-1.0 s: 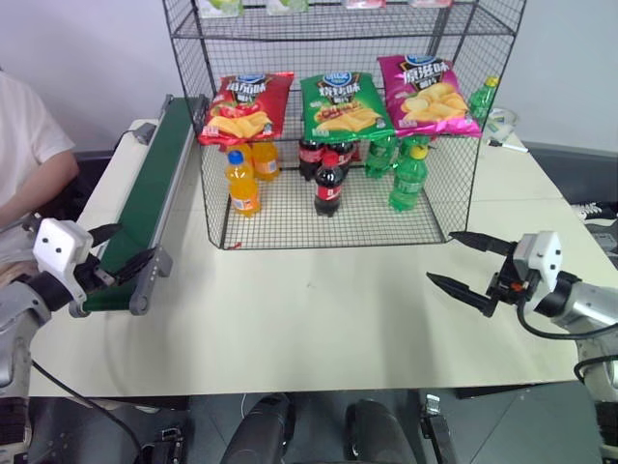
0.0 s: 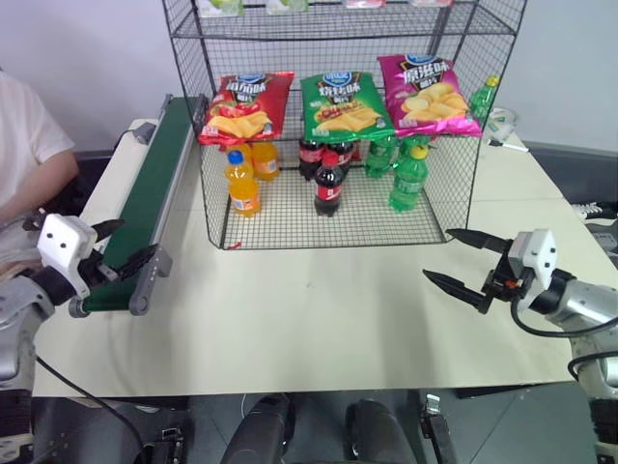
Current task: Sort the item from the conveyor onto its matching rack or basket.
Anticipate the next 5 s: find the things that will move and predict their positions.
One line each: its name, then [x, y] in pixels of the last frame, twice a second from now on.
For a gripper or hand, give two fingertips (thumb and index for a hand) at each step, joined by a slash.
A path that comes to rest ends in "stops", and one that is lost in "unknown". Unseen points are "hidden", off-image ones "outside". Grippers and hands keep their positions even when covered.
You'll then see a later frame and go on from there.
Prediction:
red chip bag: [246, 108] [225, 93] [198, 73] [101, 77] [128, 92] [155, 108] [169, 123] [162, 139] [155, 154] [145, 175] [140, 195]
left gripper: [125, 220]/[158, 245] [126, 220]/[160, 244] [127, 220]/[161, 245] [128, 221]/[161, 245] [128, 222]/[161, 247] [128, 223]/[161, 248] [127, 228]/[160, 253] [116, 233]/[149, 262] [106, 239]/[138, 272] [80, 259]/[105, 292] [63, 292]/[85, 319]
right gripper: [445, 230]/[422, 270] [443, 229]/[420, 269] [441, 229]/[418, 269] [439, 227]/[416, 266] [434, 223]/[411, 263] [428, 220]/[407, 260] [420, 219]/[400, 260] [411, 225]/[394, 267] [402, 231]/[388, 274] [400, 241]/[387, 284] [387, 266]/[383, 313]
human hand: outside outside outside [42, 19]/[53, 37] [47, 59]/[60, 65] [52, 98]/[66, 93] [39, 138]/[54, 127] outside outside outside outside

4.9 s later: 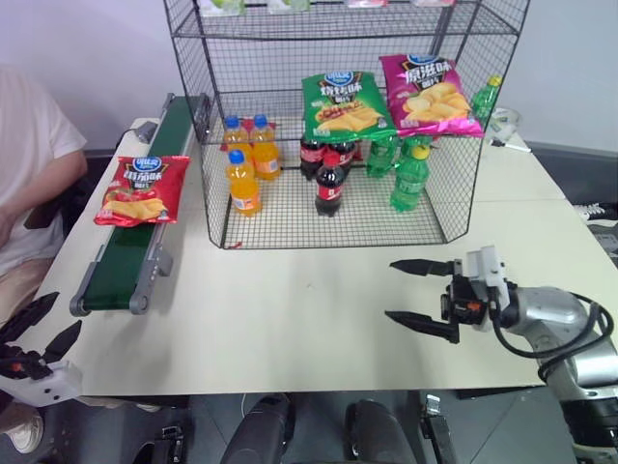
red chip bag: [143, 190] [130, 216] [118, 244] [111, 268] [121, 254] [151, 219] [204, 137] [227, 104] [236, 103] [240, 104] [239, 106]
left gripper: [59, 292]/[82, 320] [77, 290]/[98, 317] [87, 285]/[111, 311] [98, 272]/[119, 302] [112, 257]/[123, 272] [143, 219]/[148, 226] [197, 131]/[201, 138] [224, 100]/[227, 109] [240, 105]/[242, 112] [240, 85]/[249, 115] [206, 107]/[226, 143]
right gripper: [389, 265]/[384, 311] [380, 271]/[378, 320] [381, 272]/[378, 322] [381, 270]/[377, 319] [387, 246]/[377, 293] [404, 208]/[379, 249] [428, 179]/[388, 216] [425, 175]/[384, 209] [423, 177]/[383, 212] [421, 179]/[382, 214] [426, 185]/[388, 222]

